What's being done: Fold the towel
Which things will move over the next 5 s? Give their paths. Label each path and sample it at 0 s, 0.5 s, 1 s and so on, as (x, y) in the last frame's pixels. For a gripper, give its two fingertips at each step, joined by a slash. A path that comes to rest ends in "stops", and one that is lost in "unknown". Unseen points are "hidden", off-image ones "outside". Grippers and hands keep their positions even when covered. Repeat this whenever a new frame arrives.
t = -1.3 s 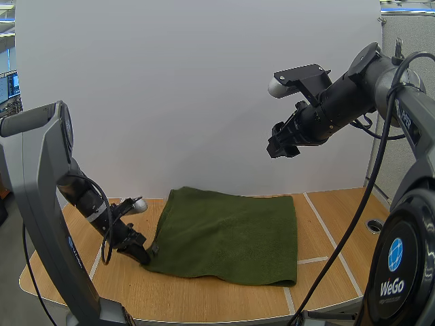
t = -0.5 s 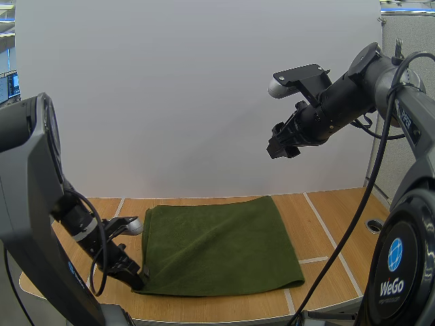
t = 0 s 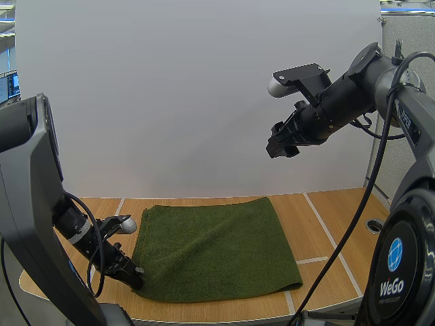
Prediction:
robot's left gripper: (133, 285)/(138, 287) (125, 271)/(143, 278) (117, 234)/(139, 245) (117, 234)/(138, 245) (117, 234)/(138, 245) (143, 216)/(162, 237) (148, 198)/(167, 226) (156, 193)/(179, 218) (169, 177)/(207, 211) (99, 167)/(144, 188) (64, 166)/(108, 184)
robot's right gripper: (267, 152)/(294, 139) (275, 148)/(287, 142) (276, 141)/(276, 141) (259, 135)/(259, 135) (265, 133)/(265, 133) (289, 137)/(289, 137) (289, 142)/(289, 142) (290, 141)/(290, 141) (297, 135)/(297, 135) (300, 130)/(300, 130) (300, 180)/(300, 180)

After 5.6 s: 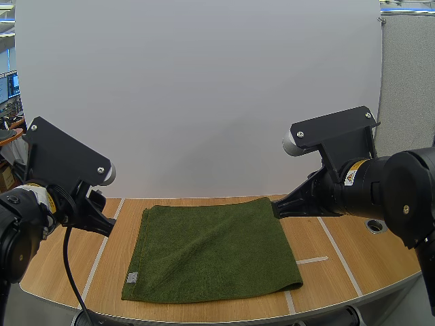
robot's left gripper: (62, 175)/(99, 196) (64, 184)/(102, 201) (78, 185)/(114, 201) (96, 185)/(97, 186) (116, 188)/(116, 188) (132, 214)/(133, 214) (134, 210)/(135, 210) (121, 201)/(122, 201) (121, 199)/(121, 199) (123, 201)/(123, 201) (122, 203)/(122, 203)
robot's right gripper: (308, 191)/(308, 191) (308, 201)/(308, 201) (290, 213)/(290, 213) (289, 212)/(289, 212) (286, 195)/(286, 195) (287, 195)/(287, 195) (286, 193)/(286, 193) (287, 183)/(287, 183) (289, 194)/(289, 194) (288, 195)/(294, 194) (273, 197)/(288, 197)

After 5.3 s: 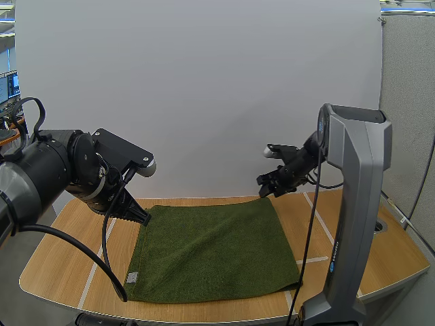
green towel: (211, 253) (211, 253) (211, 253) (213, 253) (213, 252) (210, 251) (203, 250) (191, 249) (181, 249) (181, 253) (179, 255)
robot's left gripper: (122, 205)/(122, 205) (122, 205)/(122, 205) (122, 206)/(122, 206) (122, 206)/(122, 206) (122, 206)/(122, 207) (117, 204)/(117, 204) (82, 191)/(82, 191) (67, 183)/(67, 183) (61, 193)/(61, 193) (59, 193)/(59, 193) (58, 202)/(58, 202)
robot's right gripper: (261, 195)/(276, 195) (260, 199)/(274, 199) (259, 202)/(274, 202) (266, 202)/(268, 202) (263, 201)/(263, 201) (255, 186)/(255, 186) (206, 177)/(206, 177) (183, 180)/(183, 180) (159, 184)/(160, 184) (158, 195)/(158, 195) (149, 203)/(150, 203)

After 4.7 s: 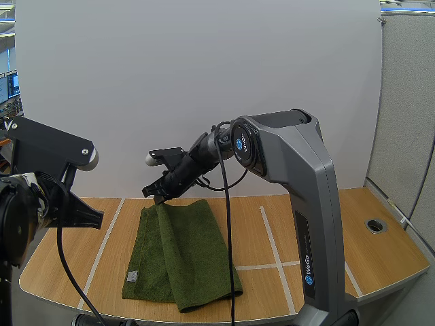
green towel: (181, 255) (177, 253) (174, 251) stops
robot's left gripper: (59, 193)/(59, 193) (57, 204)/(57, 204) (65, 206)/(65, 206) (69, 206)/(69, 206) (78, 214)/(78, 214) (128, 251)/(128, 251) (155, 272)/(155, 272) (152, 292)/(163, 295) (148, 295)/(169, 300) (148, 293)/(169, 299) (149, 289)/(169, 294)
robot's right gripper: (158, 200)/(158, 200) (147, 203)/(147, 203) (146, 200)/(147, 200) (132, 192)/(153, 186) (153, 180)/(161, 176) (197, 156)/(197, 156) (223, 135)/(223, 135) (224, 130)/(224, 130) (230, 132)/(230, 132) (247, 139)/(247, 139) (246, 164)/(246, 164)

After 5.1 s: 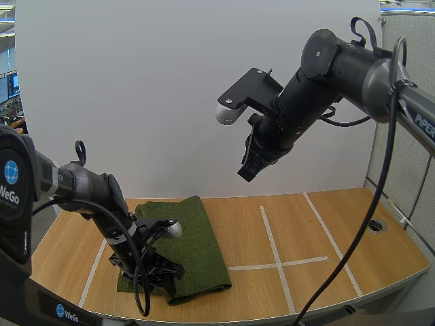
green towel: (173, 250) (173, 250) (173, 250) (173, 249) (171, 249) (167, 248) stops
robot's left gripper: (149, 289)/(170, 294) (152, 290)/(172, 295) (158, 296)/(169, 298) (164, 290)/(165, 290) (151, 279)/(151, 280) (135, 262)/(135, 262) (124, 262)/(124, 262) (123, 265)/(124, 265) (117, 263)/(117, 263) (109, 256)/(125, 267) (102, 221)/(124, 238)
robot's right gripper: (246, 164)/(246, 164) (242, 162)/(242, 162) (242, 159)/(242, 159) (241, 159)/(241, 159) (241, 159)/(241, 159) (241, 159)/(241, 159) (241, 159)/(241, 159) (242, 159)/(242, 159) (242, 159)/(242, 159) (241, 159)/(241, 159) (225, 204)/(225, 204)

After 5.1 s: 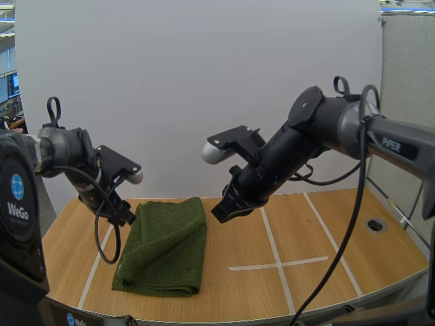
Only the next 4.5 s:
robot's left gripper: (102, 213)/(124, 229) (106, 203)/(127, 215) (116, 199)/(135, 208) (121, 185)/(138, 191) (129, 208)/(144, 213) (138, 203)/(153, 206) (140, 205)/(155, 207) (144, 207)/(158, 208) (149, 208)/(153, 208) (135, 196)/(136, 196)
robot's right gripper: (220, 213)/(220, 213) (205, 241)/(205, 241) (184, 266)/(184, 266) (183, 281)/(183, 281) stops

